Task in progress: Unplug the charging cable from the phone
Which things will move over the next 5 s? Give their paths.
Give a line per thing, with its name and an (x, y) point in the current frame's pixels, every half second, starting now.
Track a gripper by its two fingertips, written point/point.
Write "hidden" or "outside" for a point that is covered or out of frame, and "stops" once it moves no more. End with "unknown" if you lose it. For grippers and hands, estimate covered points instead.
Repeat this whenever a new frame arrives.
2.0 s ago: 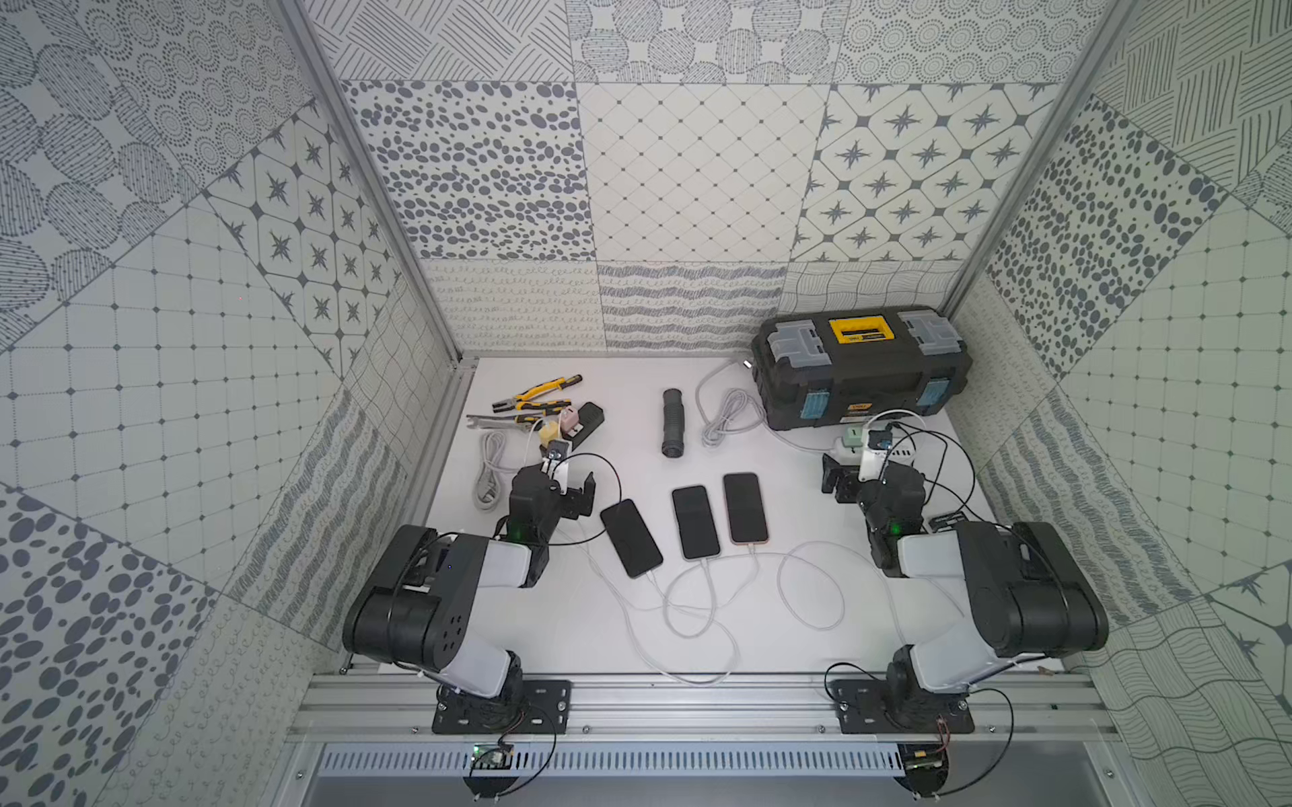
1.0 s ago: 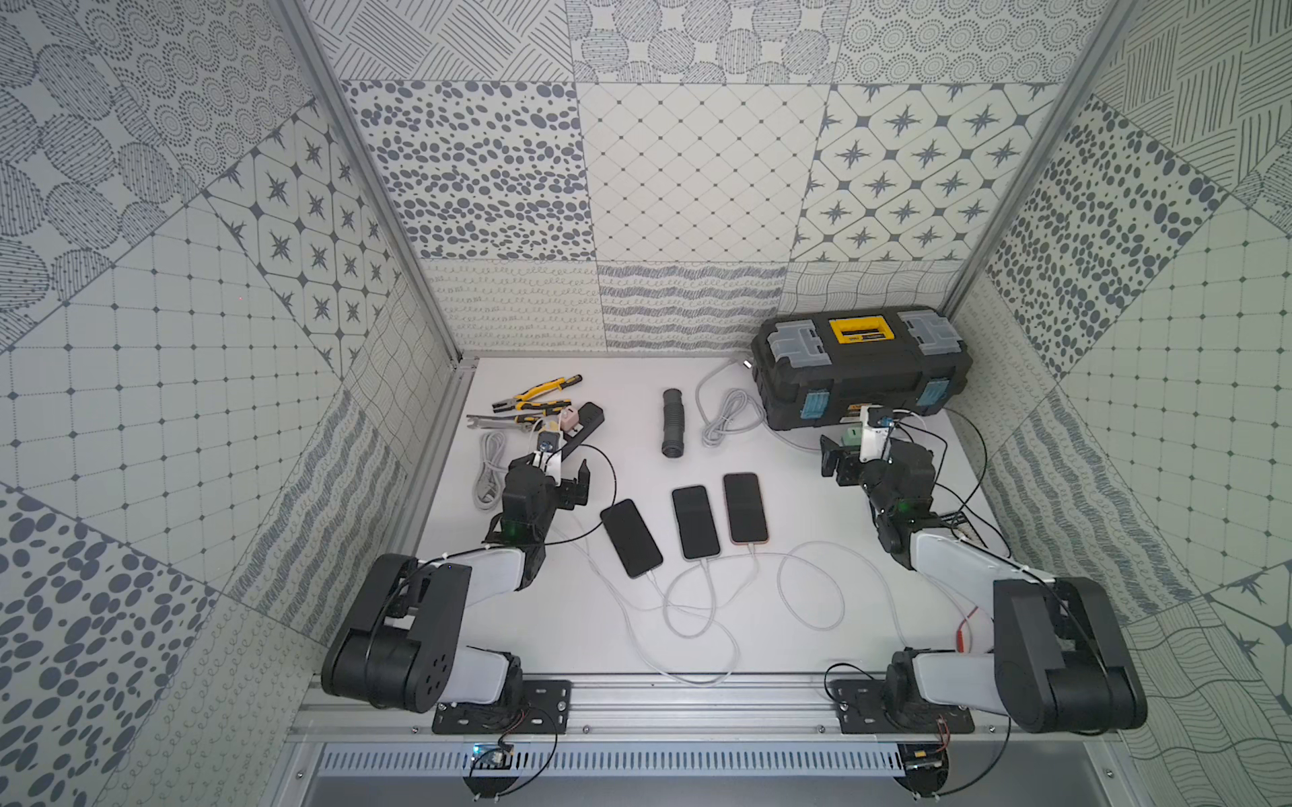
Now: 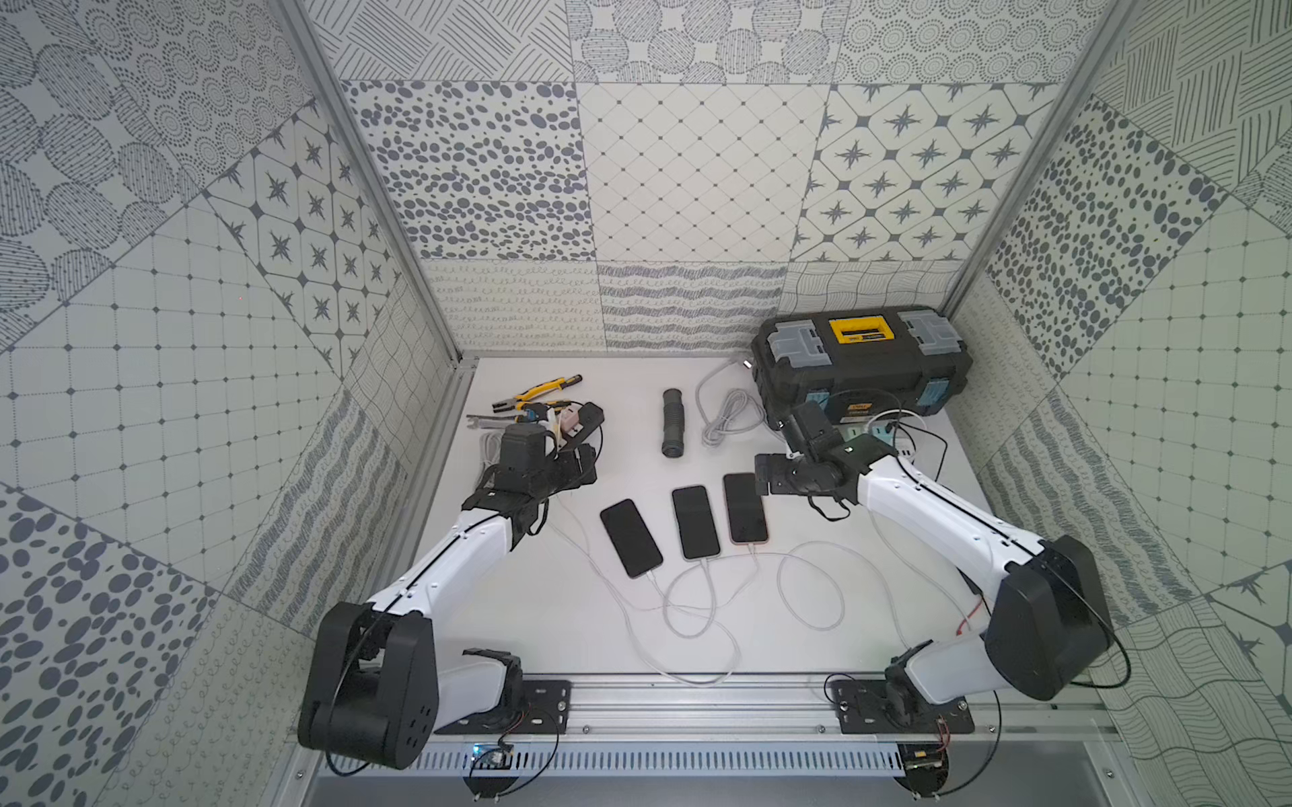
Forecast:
phone in pink case: (745, 506) (745, 506) (745, 506) (746, 506) (749, 494) (715, 479) (689, 473) (686, 461) (691, 455) (685, 468) (678, 476)
left gripper: (591, 448)/(557, 442) (591, 452)/(559, 444) (592, 454)/(559, 446) (593, 454)/(561, 446) (602, 450)/(571, 440) (634, 441)/(615, 431) (658, 438)/(648, 430) (671, 438)/(665, 432) stops
right gripper: (757, 462)/(799, 460) (727, 491)/(774, 487) (721, 505)/(771, 501) (725, 507)/(768, 503) (729, 496)/(771, 492) (698, 486)/(732, 484) (679, 479)/(700, 484) (682, 467)/(689, 475) (687, 462)/(693, 468) (681, 472)/(687, 480) (672, 482)/(680, 488)

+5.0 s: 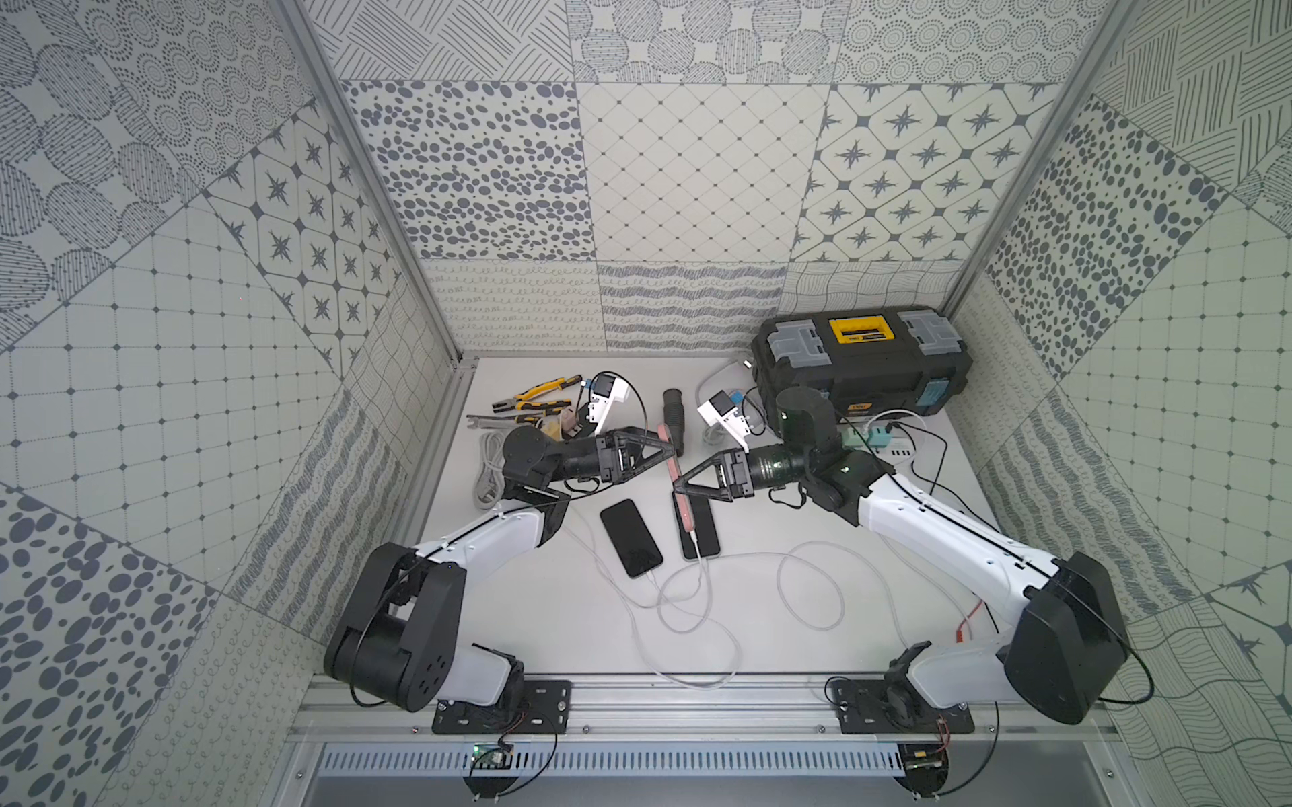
phone in pink case: (678, 476) (676, 478) (676, 472) (670, 460) (668, 454) (666, 452) stops
left gripper: (676, 446)/(670, 436) (676, 444)/(672, 438) (676, 438)/(672, 430) (672, 428)/(668, 422) (668, 426)/(664, 420) stops
right gripper: (672, 482)/(680, 488) (670, 484)/(678, 492) (682, 494)/(690, 508) (690, 523)/(697, 535) (686, 527)/(690, 535) (684, 529)/(688, 533) (684, 533)/(688, 537) (688, 537)/(694, 553) (686, 485)/(693, 509) (671, 467)/(677, 489) (660, 472)/(662, 492)

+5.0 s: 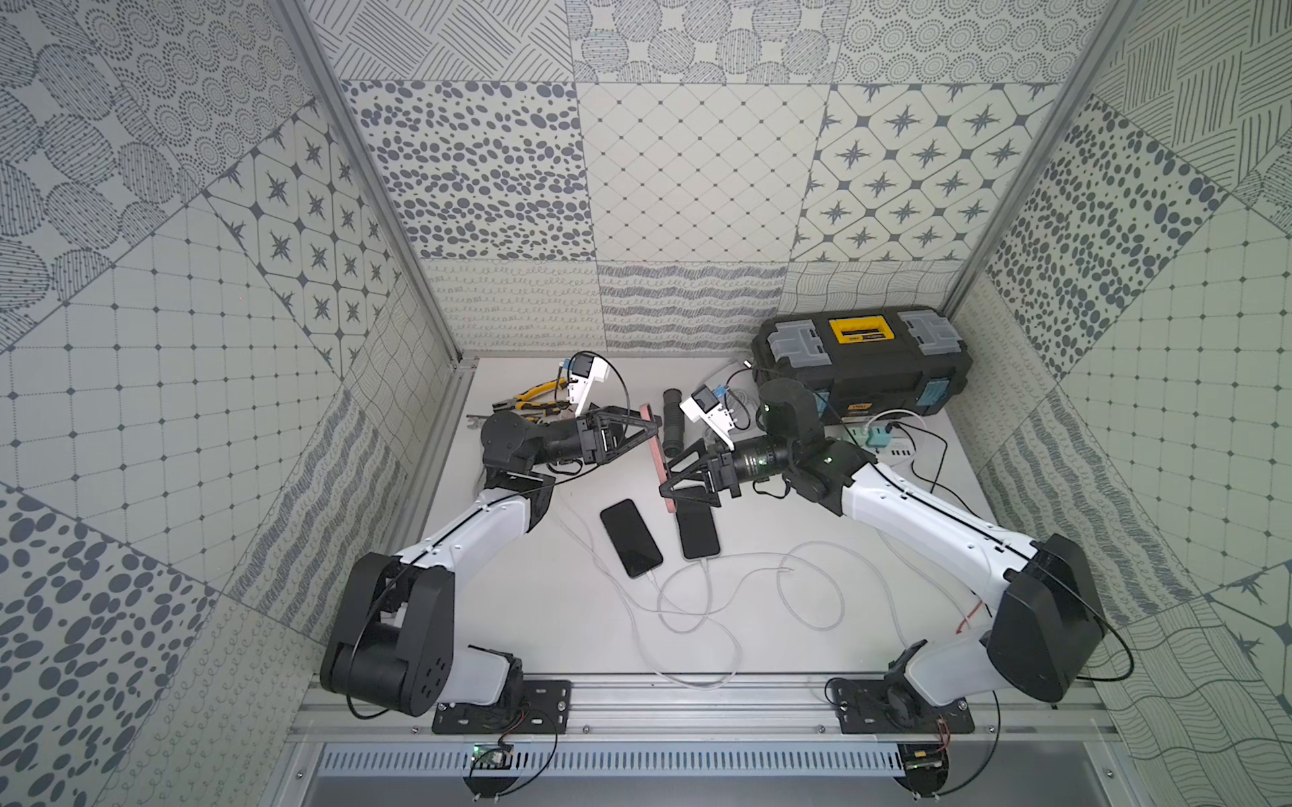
phone in pink case: (658, 458) (658, 458) (659, 459) (672, 460) (703, 463) (736, 486) (757, 502) stops
left gripper: (660, 428)/(656, 422) (660, 428)/(656, 421) (660, 429)/(655, 419) (656, 426)/(645, 417) (651, 425)/(630, 417) (649, 429)/(625, 423) stops
right gripper: (660, 472)/(662, 492) (656, 483)/(660, 492) (657, 485)/(661, 493) (667, 484)/(680, 493) (694, 487)/(721, 491) (723, 507)/(758, 506) (737, 521)/(779, 516) (735, 520)/(785, 516) (717, 506)/(769, 502) (676, 525)/(729, 519) (668, 535)/(722, 529)

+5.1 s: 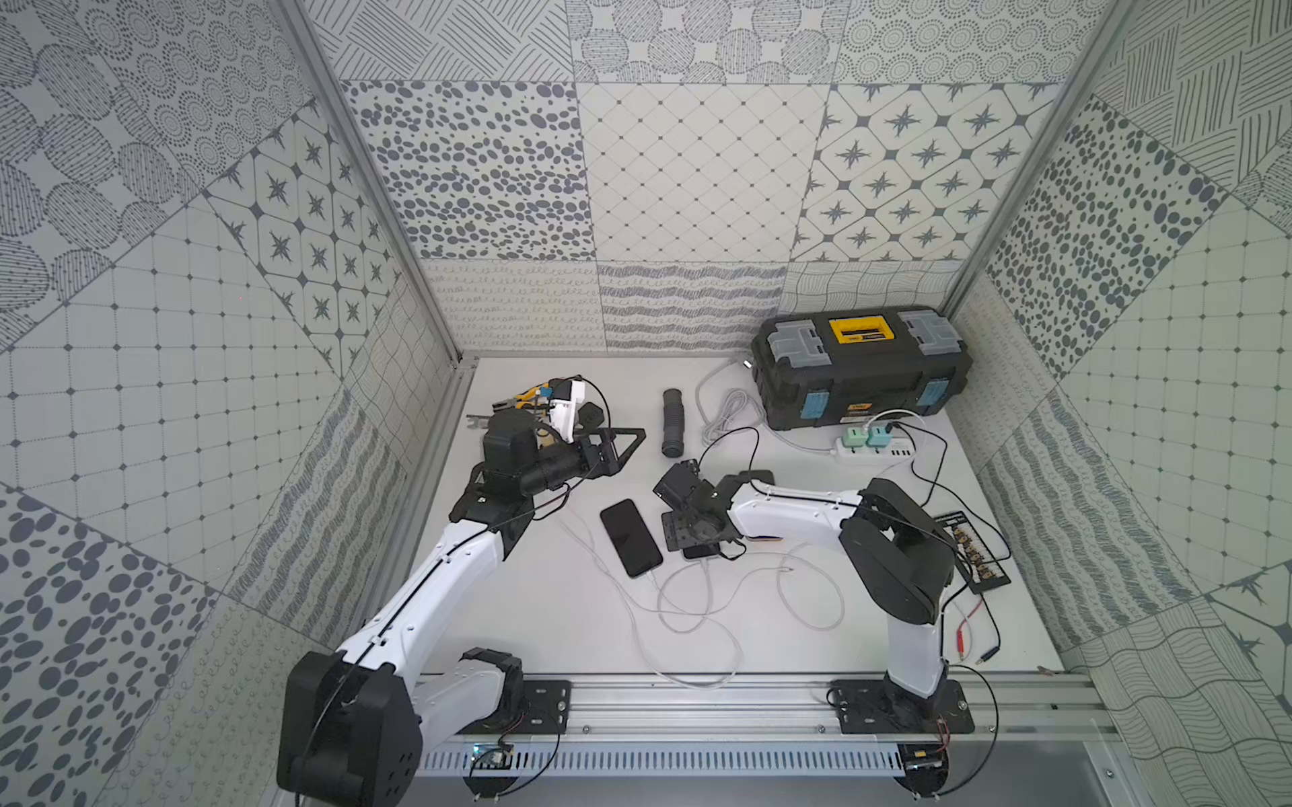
phone in light blue case: (694, 521) (697, 519) (700, 505) (694, 474) (685, 459) (677, 450) (673, 455) stops
left gripper: (646, 432)/(622, 426) (646, 432)/(622, 426) (647, 432)/(622, 426) (650, 434)/(627, 428) (655, 434)/(639, 428) (660, 434)/(651, 428) stops
right gripper: (668, 537)/(723, 531) (678, 535)/(721, 529) (682, 518)/(722, 513) (679, 483)/(711, 484) (677, 466)/(697, 471) (674, 457)/(683, 463) (671, 461)/(677, 467) (668, 467)/(674, 473) (666, 468)/(672, 478) (672, 480)/(677, 495) (680, 505)/(684, 521)

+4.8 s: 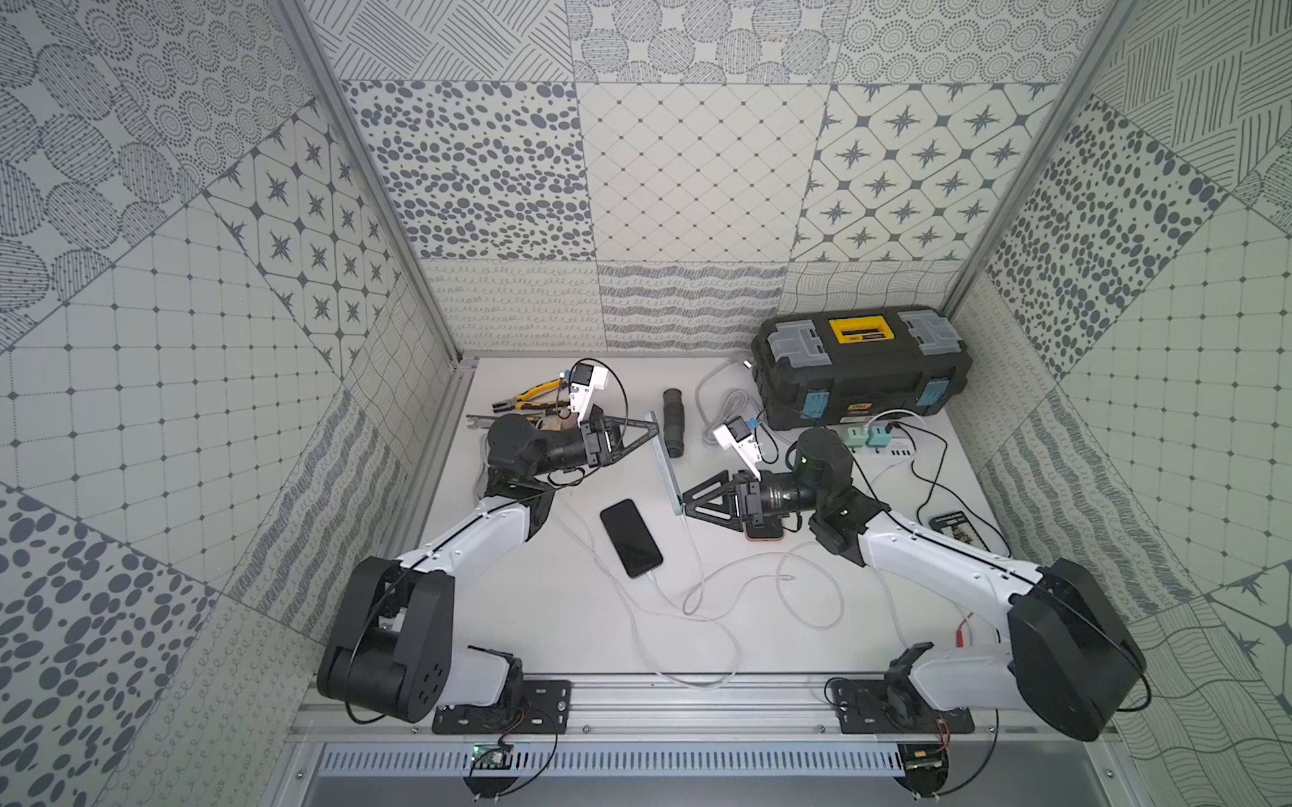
white charging cable of blue phone: (662, 599) (662, 598) (662, 597) (662, 597) (663, 598) (664, 606) (671, 613) (684, 617) stops
right gripper: (678, 496)/(682, 512) (683, 518)/(687, 533) (686, 527)/(688, 537) (686, 530)/(688, 537) (689, 538)/(692, 544) (692, 540)/(694, 554) (689, 525)/(691, 546) (683, 498)/(685, 522) (669, 485)/(668, 509) (656, 487)/(659, 502) (654, 491)/(660, 500)

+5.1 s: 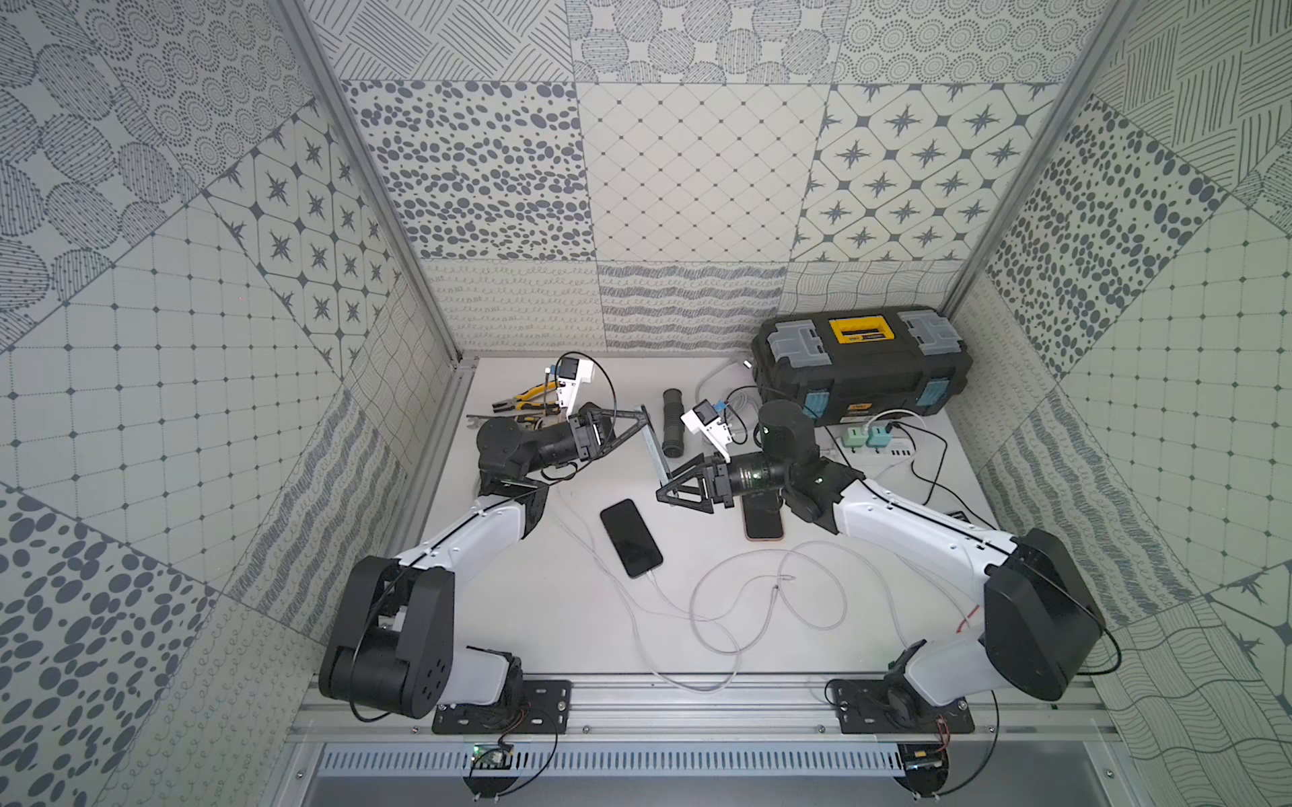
phone in light blue case: (658, 454) (669, 457) (688, 480) (698, 500) (698, 514) stops
left gripper: (650, 420)/(644, 412) (645, 418)/(634, 410) (642, 422)/(623, 417) (640, 426)/(616, 422) (638, 424)/(614, 422) (638, 424)/(614, 422) (637, 424)/(612, 422) stops
right gripper: (654, 492)/(660, 500) (658, 493)/(672, 502) (673, 516)/(703, 516) (678, 533)/(721, 527) (680, 544)/(723, 538) (677, 545)/(728, 539) (661, 542)/(712, 533) (620, 558)/(667, 540) (614, 573)/(665, 553) stops

